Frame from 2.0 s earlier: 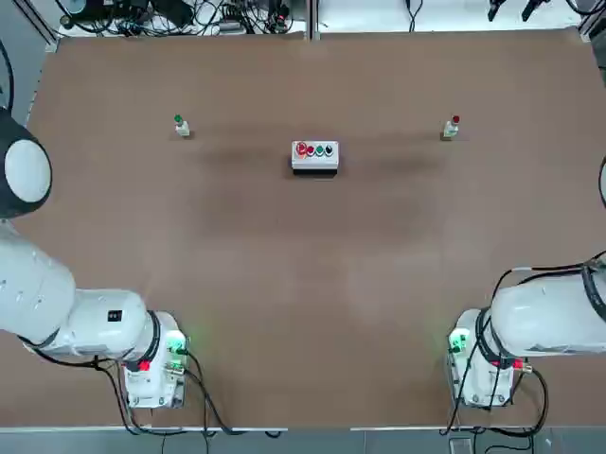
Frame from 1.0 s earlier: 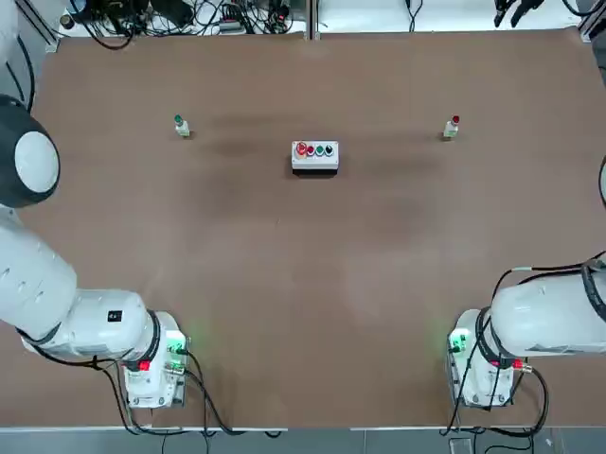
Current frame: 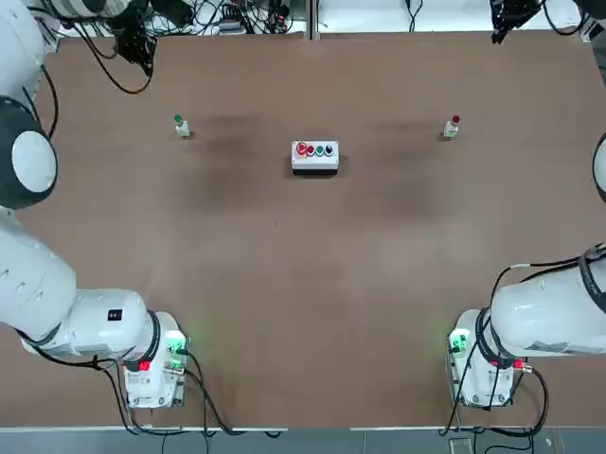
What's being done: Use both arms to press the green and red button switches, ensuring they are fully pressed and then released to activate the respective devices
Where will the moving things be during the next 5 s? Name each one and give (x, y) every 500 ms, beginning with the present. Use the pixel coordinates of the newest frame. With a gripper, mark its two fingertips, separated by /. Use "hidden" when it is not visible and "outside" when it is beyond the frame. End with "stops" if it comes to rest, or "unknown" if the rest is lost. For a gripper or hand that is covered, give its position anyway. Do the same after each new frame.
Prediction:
left gripper: (148, 76)/(151, 76) (157, 93)/(160, 92) (166, 105)/(169, 104) (171, 112)/(174, 111) (173, 117)/(176, 116) (175, 119)/(178, 118) (176, 121)/(179, 120) stops
right gripper: (494, 43)/(499, 43) (481, 62)/(484, 63) (470, 77)/(473, 78) (465, 90)/(468, 91) (462, 103)/(464, 104) (459, 110)/(462, 111) (458, 113)/(461, 114) (456, 115)/(460, 116) stops

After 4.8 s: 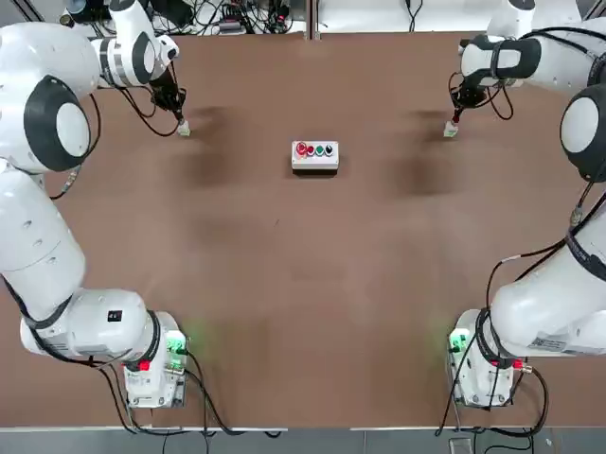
left gripper: (178, 122)/(182, 121) (178, 122)/(182, 121) (178, 122)/(181, 121) (177, 121)/(181, 120) (177, 121)/(181, 120) (174, 112)/(177, 111) (165, 93)/(169, 92) (145, 71)/(161, 70) (116, 36)/(147, 34) (107, 34)/(138, 32) (98, 31)/(130, 29)
right gripper: (454, 118)/(458, 119) (454, 118)/(458, 119) (454, 119)/(458, 119) (454, 119)/(458, 120) (454, 119)/(458, 120) (455, 119)/(459, 120) (455, 118)/(459, 119) (460, 110)/(463, 111) (467, 89)/(471, 89) (473, 65)/(478, 65) (479, 42)/(486, 42)

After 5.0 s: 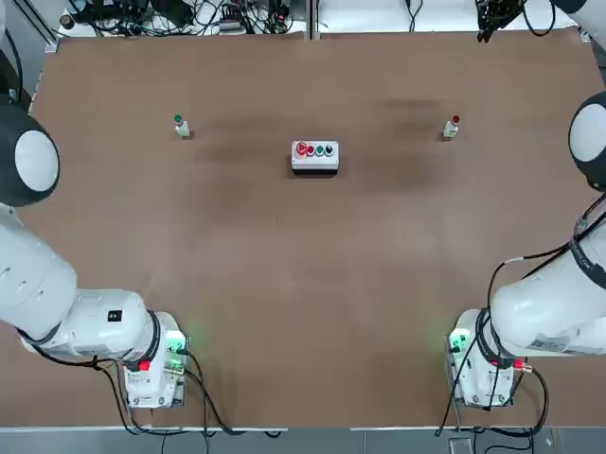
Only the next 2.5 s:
right gripper: (479, 42)/(486, 42) (483, 36)/(497, 36) (487, 30)/(508, 30) (493, 30)/(518, 30) (500, 33)/(526, 34) (507, 36)/(535, 38)

